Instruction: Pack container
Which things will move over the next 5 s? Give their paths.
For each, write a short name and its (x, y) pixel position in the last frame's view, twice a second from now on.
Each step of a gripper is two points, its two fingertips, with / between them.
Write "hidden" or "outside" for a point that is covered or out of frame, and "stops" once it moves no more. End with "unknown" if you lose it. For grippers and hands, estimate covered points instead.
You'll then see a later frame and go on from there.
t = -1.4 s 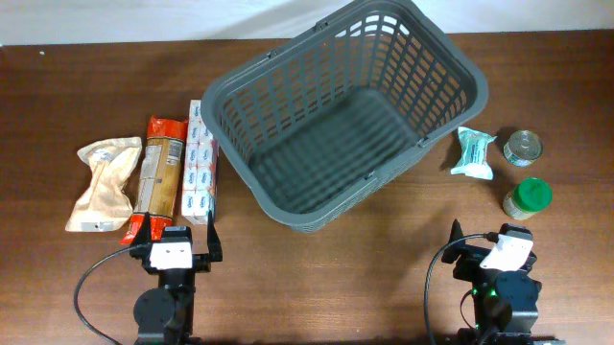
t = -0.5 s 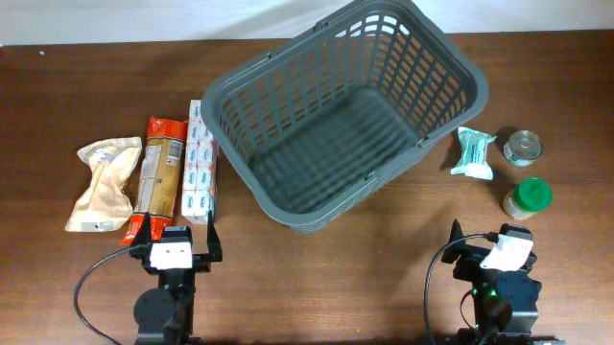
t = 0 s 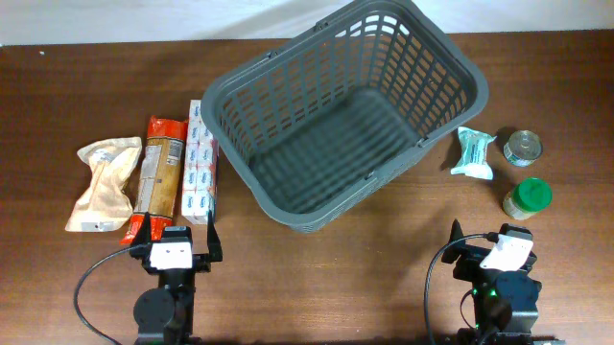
grey plastic basket: (343, 116) (343, 116) (343, 116) (343, 116) (343, 116) (343, 116) (343, 116) (342, 116) (342, 107) (347, 93) (346, 87)
robot's left gripper: (154, 215)/(208, 214) (152, 212)/(207, 210) (156, 211)/(212, 214) (84, 143)/(152, 140) (64, 77)/(139, 83) (75, 92)/(146, 96) stops
robot's right gripper: (458, 223)/(507, 232) (458, 223)/(507, 232) (449, 214)/(497, 219) (472, 151)/(535, 149) (466, 47)/(530, 35) (451, 32)/(502, 28) (426, 55)/(463, 49) (430, 61)/(452, 57) (438, 69)/(449, 68) (444, 86)/(455, 87) (444, 92)/(454, 95)

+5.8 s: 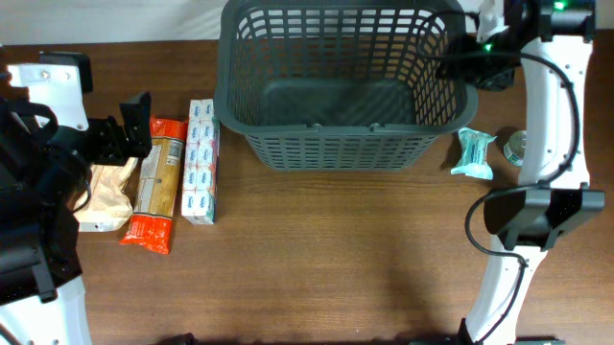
Kleenex tissue multipack: (200, 162) (200, 162) (200, 162) (200, 162) (196, 158) (187, 149) (120, 40) hidden (350, 41) (340, 76) (336, 93)
robot's left gripper: (75, 92)/(147, 96) (76, 92)/(147, 96) (112, 139)/(168, 135) (168, 163)/(202, 162) (191, 172)/(216, 174) (185, 154)/(192, 154) outside (303, 3)/(306, 15) (330, 49)/(331, 58) (328, 37)/(339, 84) (203, 28)/(256, 78)
robot's right gripper: (437, 70)/(465, 77) (587, 7)/outside outside outside stops

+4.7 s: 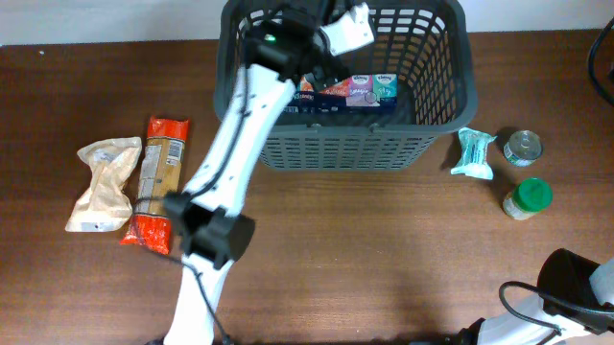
orange spaghetti packet: (157, 184) (157, 184) (157, 184) (157, 184) (154, 169) (143, 110) hidden hidden (348, 98) (345, 104) (340, 115)
robot's left gripper: (315, 18)/(337, 67) (149, 58)/(211, 88) (138, 151)/(185, 154) (146, 196)/(188, 194) (164, 192)/(166, 191) (132, 116)/(134, 116) outside (320, 20)/(320, 23) (328, 99)/(329, 101) (324, 104)/(327, 114) (318, 77)/(329, 106)

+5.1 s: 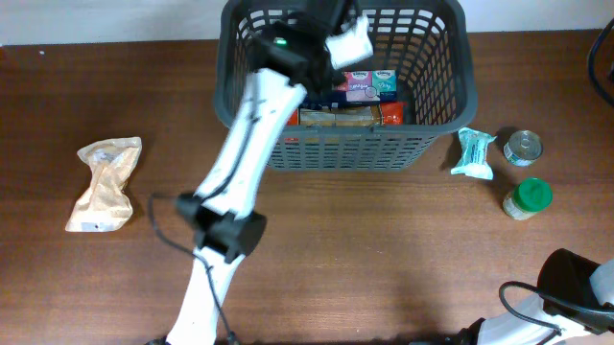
beige paper pouch: (104, 185) (104, 185) (104, 185) (104, 185) (106, 185) (103, 171) (73, 96) (124, 53) (241, 77) (357, 102) (363, 116)
robot's left gripper: (312, 42)/(329, 76) (64, 36)/(118, 54) (68, 166)/(116, 164) (81, 172)/(120, 170) (99, 186)/(129, 185) (116, 190)/(116, 190) (78, 101)/(78, 101) outside (332, 53)/(332, 53) (353, 106)/(353, 106) (367, 106)/(371, 146)

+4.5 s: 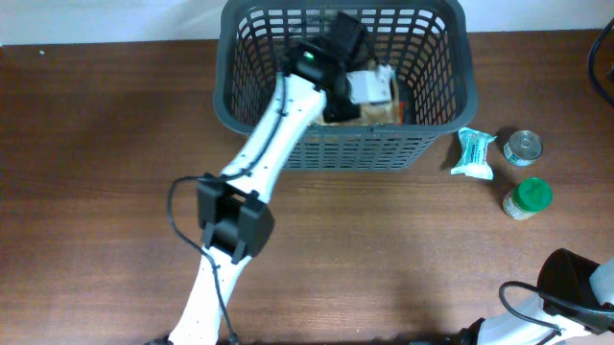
beige paper pouch: (357, 102) (363, 116) (368, 131) stops
robot's left gripper: (353, 106)/(353, 106) (367, 106)/(371, 146) (317, 11)/(348, 62) outside/(116, 3) (28, 115)/(89, 111) (49, 139)/(105, 134) stops
robot's right gripper: outside outside outside outside (550, 100)/(592, 127) (530, 144)/(566, 163) (530, 133)/(578, 152) (538, 162)/(584, 190) (525, 162)/(567, 190) (513, 178)/(552, 206) (506, 183)/(543, 210)

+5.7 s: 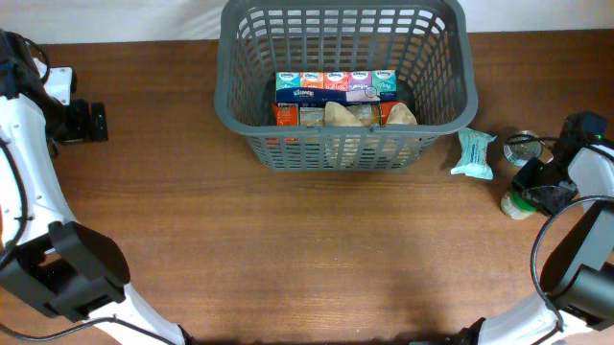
green-lidded jar: (524, 199) (566, 150) (515, 38) hidden (400, 135) stops
robot's right gripper: (515, 193)/(532, 207) (563, 130)/(585, 146) (471, 27)/(504, 24) (381, 78)/(402, 71) (380, 111)/(403, 104) (420, 37)/(484, 18) (565, 68)/outside (512, 115)/(550, 138) (505, 126)/(542, 147) (508, 119)/(546, 140) (522, 122)/(560, 145)

